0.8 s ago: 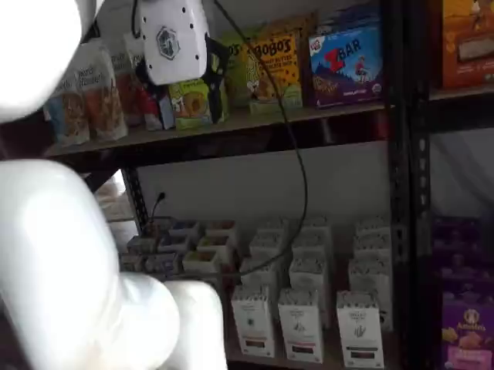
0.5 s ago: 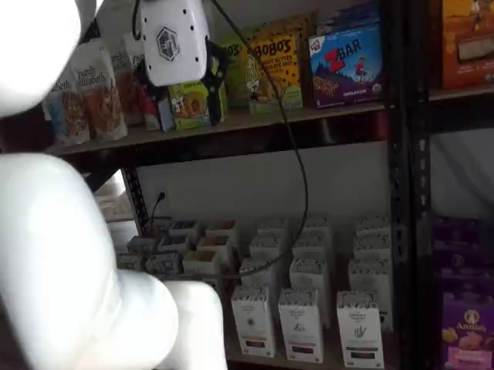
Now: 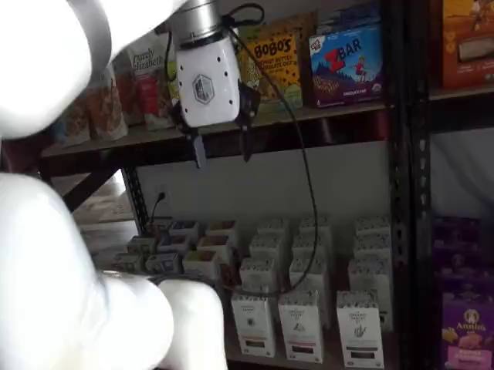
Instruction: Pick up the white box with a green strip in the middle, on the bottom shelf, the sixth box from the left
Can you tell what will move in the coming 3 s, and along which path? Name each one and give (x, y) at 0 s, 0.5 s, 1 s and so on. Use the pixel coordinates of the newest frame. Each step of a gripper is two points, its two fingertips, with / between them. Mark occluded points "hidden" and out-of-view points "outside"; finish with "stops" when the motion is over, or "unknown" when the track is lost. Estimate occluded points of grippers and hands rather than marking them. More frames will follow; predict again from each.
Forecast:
gripper: (202, 160)/(245, 155) (235, 220)/(274, 215) (251, 273)/(289, 273) (271, 299)/(306, 299) (283, 309)/(317, 309) (292, 311)/(323, 310) (309, 305)/(340, 304)

